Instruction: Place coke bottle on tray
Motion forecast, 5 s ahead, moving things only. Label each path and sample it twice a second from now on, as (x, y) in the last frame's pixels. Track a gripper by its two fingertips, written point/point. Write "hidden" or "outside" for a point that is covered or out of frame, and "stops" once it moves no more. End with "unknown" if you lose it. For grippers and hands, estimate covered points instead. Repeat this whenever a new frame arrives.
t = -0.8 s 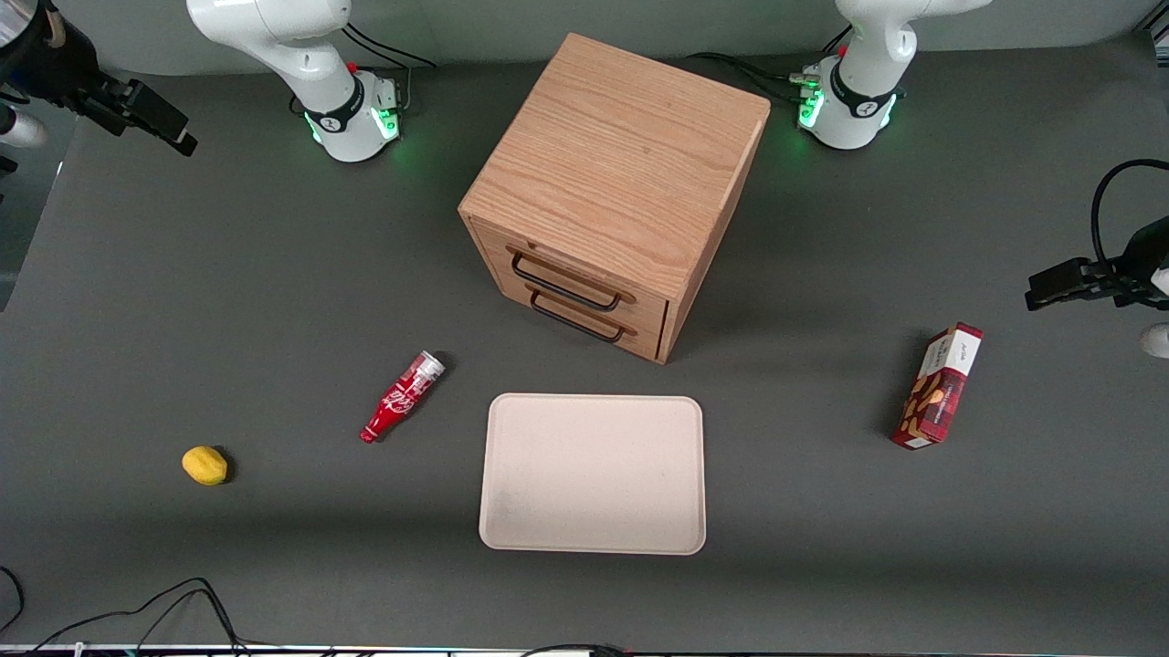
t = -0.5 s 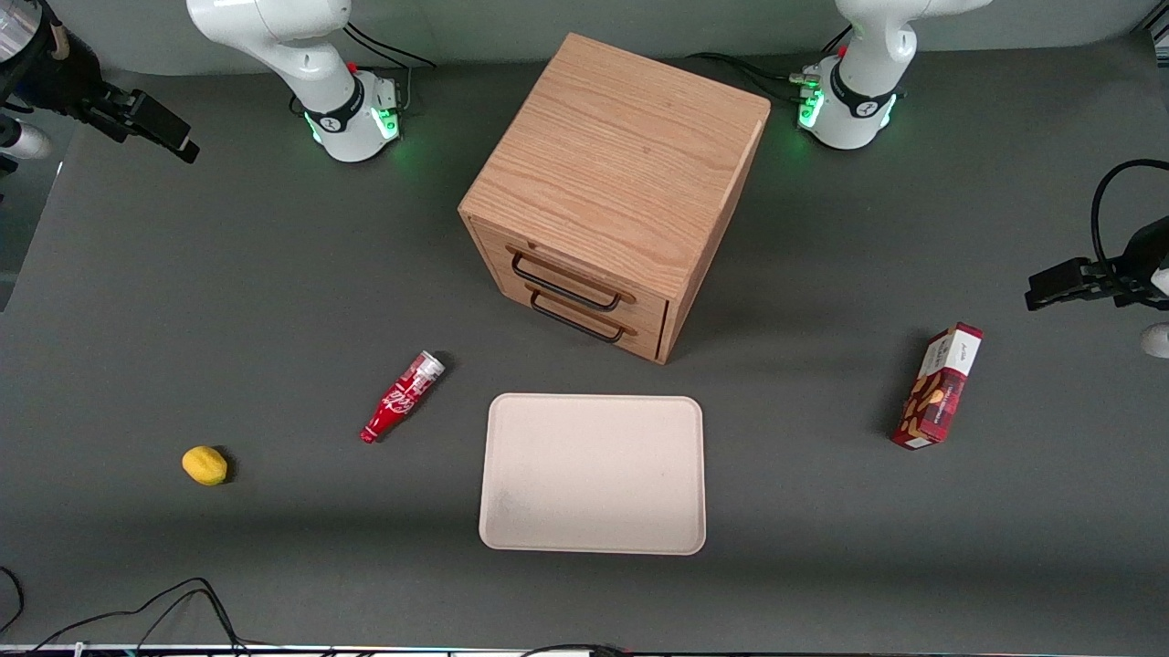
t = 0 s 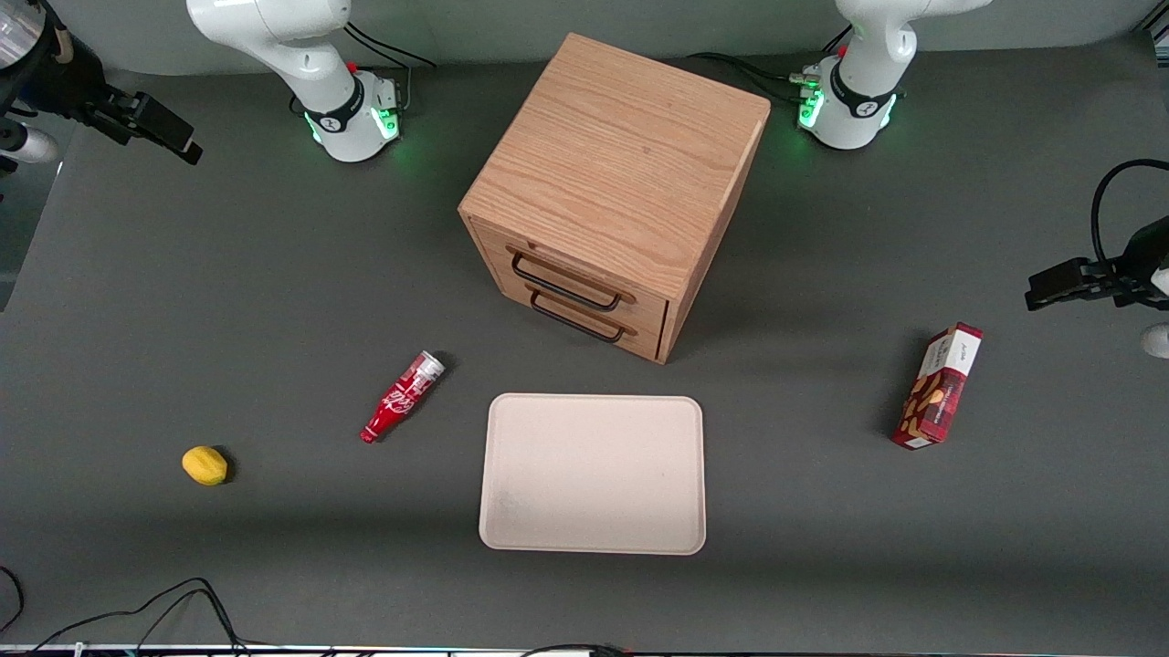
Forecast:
red coke bottle: (404, 396) (404, 396) (404, 396) (404, 396) (403, 396) (399, 396) (380, 398) (419, 405) (480, 426) (517, 444) (514, 461)
gripper: (133, 140)/(197, 158) (206, 225)/(267, 250) (342, 326)/(381, 362) (380, 362)/(410, 397) (394, 377)/(422, 411) (403, 386)/(420, 405) (373, 385)/(396, 401) (333, 356)/(369, 361) (470, 417)/(501, 414) (506, 436)/(534, 432) (505, 452)/(532, 450)

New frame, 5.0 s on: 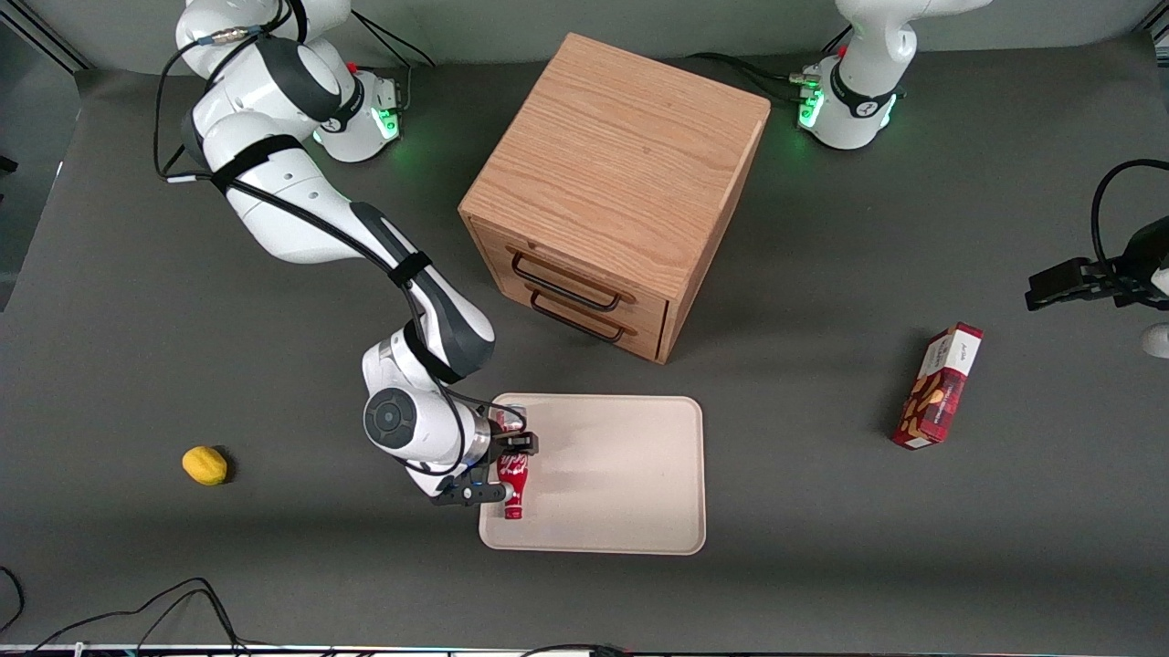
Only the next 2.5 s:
gripper: (505, 453)/(532, 451) (499, 458)/(529, 456) (489, 459)/(535, 457) (482, 469)/(530, 467) (338, 421)/(401, 422) (92, 212)/(163, 233)

